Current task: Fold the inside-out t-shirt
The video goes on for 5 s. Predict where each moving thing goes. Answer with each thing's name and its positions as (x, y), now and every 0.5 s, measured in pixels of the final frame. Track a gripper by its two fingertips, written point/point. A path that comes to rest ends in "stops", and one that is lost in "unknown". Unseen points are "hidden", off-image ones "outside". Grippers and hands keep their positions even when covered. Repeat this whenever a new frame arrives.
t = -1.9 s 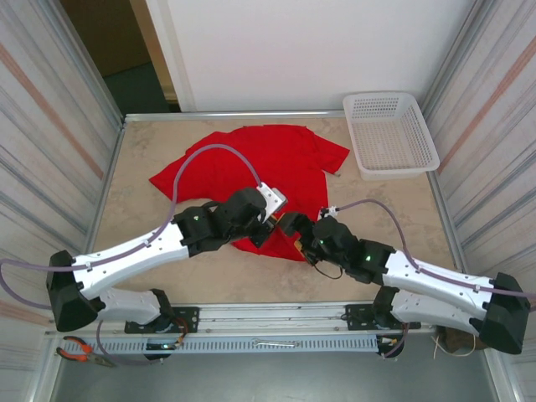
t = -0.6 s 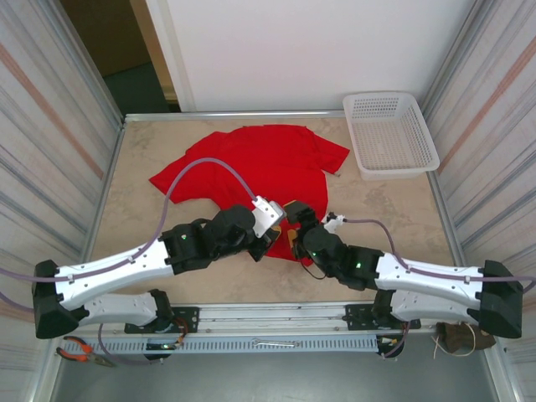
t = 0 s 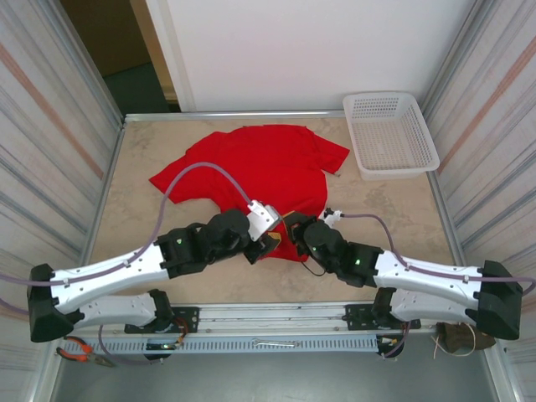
red t-shirt: (258, 181) (258, 181) (258, 181) (258, 181) (260, 183) (265, 188) (268, 196) (270, 204) (275, 206) (287, 205) (291, 207)
robot's left gripper: (271, 226)/(279, 236) (272, 234)/(286, 252) (281, 228)/(287, 234) (270, 212)/(270, 212) (275, 194)/(275, 194) (276, 200)/(276, 201) (300, 193)/(301, 194) (309, 206)/(310, 206) (342, 201)/(342, 201) (373, 233)/(373, 234) (369, 227)/(369, 228)
robot's right gripper: (285, 216)/(285, 216) (287, 214)/(287, 214) (292, 212)/(293, 212) (293, 206)/(294, 218) (274, 244)/(274, 245) (295, 219)/(295, 219) (278, 233)/(278, 233) (287, 208)/(288, 208) (256, 206)/(256, 206) (260, 190)/(260, 190) (268, 178)/(276, 188)

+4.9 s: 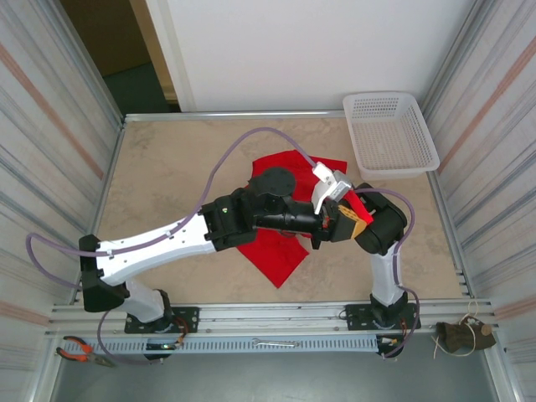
red t-shirt: (291, 207) (291, 207) (289, 203) (287, 200) (284, 195) (284, 199) (297, 202) (303, 205) (304, 207) (280, 163) (266, 144)
robot's left gripper: (365, 228)/(365, 229) (374, 229)/(375, 229) (376, 226)/(376, 226) (351, 202)/(351, 202) (235, 128)/(235, 128) (210, 154)/(212, 153) (220, 153)/(233, 151) (277, 167)/(291, 168) (293, 169)/(310, 168) (285, 150)/(285, 150) (265, 90)/(265, 90)
robot's right gripper: (273, 183)/(278, 190) (266, 170)/(276, 185) (276, 167)/(284, 186) (286, 183)/(286, 183) (279, 197)/(279, 197) (268, 155)/(268, 155) (279, 129)/(279, 129) (277, 124)/(278, 125) (271, 129)/(271, 129) (301, 136)/(312, 144) (324, 151)/(338, 162)

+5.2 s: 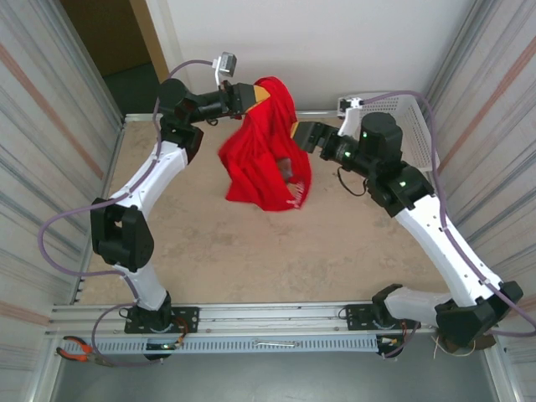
red t-shirt: (267, 153) (281, 167) (290, 157) (290, 162) (290, 163) (284, 168) (275, 173) (273, 171) (287, 182) (303, 199) (303, 197)
robot's left gripper: (268, 95)/(268, 95) (267, 112)/(267, 111) (247, 117)/(248, 112) (260, 151)/(270, 154) (281, 158)/(293, 163) (270, 128)/(270, 128) (268, 115)/(268, 115) (264, 107)/(264, 107) (237, 115)/(238, 108) (265, 156)/(277, 157) (280, 155)/(294, 158)
robot's right gripper: (295, 127)/(313, 131) (300, 145)/(300, 145) (294, 128)/(294, 128) (295, 121)/(295, 121) (284, 126)/(285, 126) (305, 139)/(314, 147) (309, 138)/(328, 139) (290, 134)/(290, 134) (299, 125)/(299, 125) (300, 124)/(300, 124) (296, 126)/(297, 126)

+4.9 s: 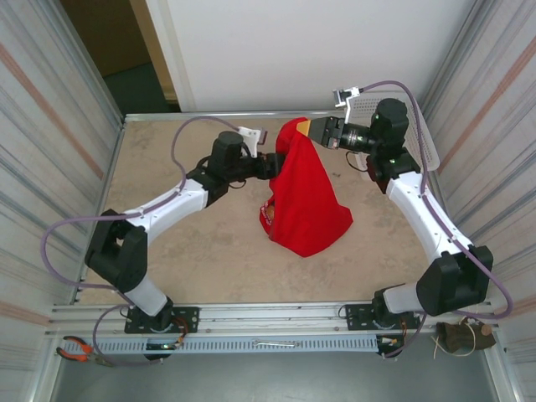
red t-shirt: (303, 199) (302, 188) (262, 175) (260, 172) (265, 173) (268, 178) (273, 191) stops
robot's left gripper: (274, 159)/(288, 161) (278, 147)/(279, 148) (264, 98)/(264, 98) (273, 94)/(273, 94) (281, 104)/(281, 104) (283, 105)/(285, 104) (254, 133)/(262, 130) (268, 155)/(279, 154) (297, 169)/(297, 169) (276, 137)/(276, 137) (278, 146)/(278, 146)
robot's right gripper: (299, 126)/(299, 126) (313, 121)/(313, 121) (318, 130)/(326, 136) (268, 148)/(285, 143) (254, 153)/(279, 149) (285, 140)/(285, 141) (298, 149)/(298, 149) (295, 156)/(295, 156) (301, 157)/(301, 157) (316, 185)/(329, 189) (293, 153)/(310, 149)

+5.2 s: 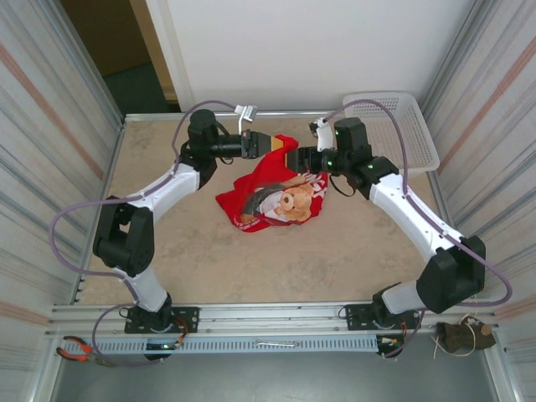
robot's left gripper: (282, 146)/(282, 146) (284, 149)/(284, 149) (268, 143)/(269, 143) (274, 150)/(274, 150) (276, 153)/(276, 153) (262, 163)/(273, 162) (280, 157)/(297, 157) (256, 161)/(257, 161) (264, 166)/(265, 166) (265, 176)/(265, 176) (258, 194)/(259, 194)
robot's right gripper: (286, 158)/(301, 155) (292, 149)/(294, 148) (301, 144)/(301, 144) (286, 155)/(297, 151) (289, 151)/(289, 151) (291, 140)/(292, 140) (286, 129)/(286, 129) (297, 130)/(297, 130) (289, 160)/(306, 164) (270, 149)/(288, 151) (279, 169)/(279, 169)

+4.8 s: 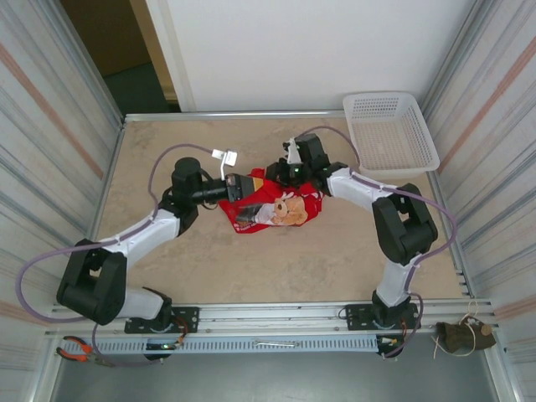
red t-shirt: (271, 200) (273, 198) (276, 196) (277, 195) (278, 195) (271, 193) (269, 194) (269, 194) (270, 194) (277, 189) (281, 189)
robot's left gripper: (262, 183)/(262, 184) (254, 197)/(254, 197) (251, 176)/(262, 182) (266, 177)/(281, 185) (271, 181)/(284, 187) (267, 161)/(267, 161) (271, 166)/(271, 166) (270, 168)/(270, 168) (270, 167)/(270, 167) (252, 153)/(259, 152) (280, 169)/(295, 176)
robot's right gripper: (265, 175)/(266, 176) (288, 143)/(288, 143) (284, 155)/(284, 155) (280, 163)/(280, 164) (278, 161)/(278, 161) (283, 159)/(290, 163) (283, 164)/(298, 163) (264, 177)/(280, 173) (276, 164)/(276, 164) (289, 127)/(289, 127) (289, 127)/(289, 127)

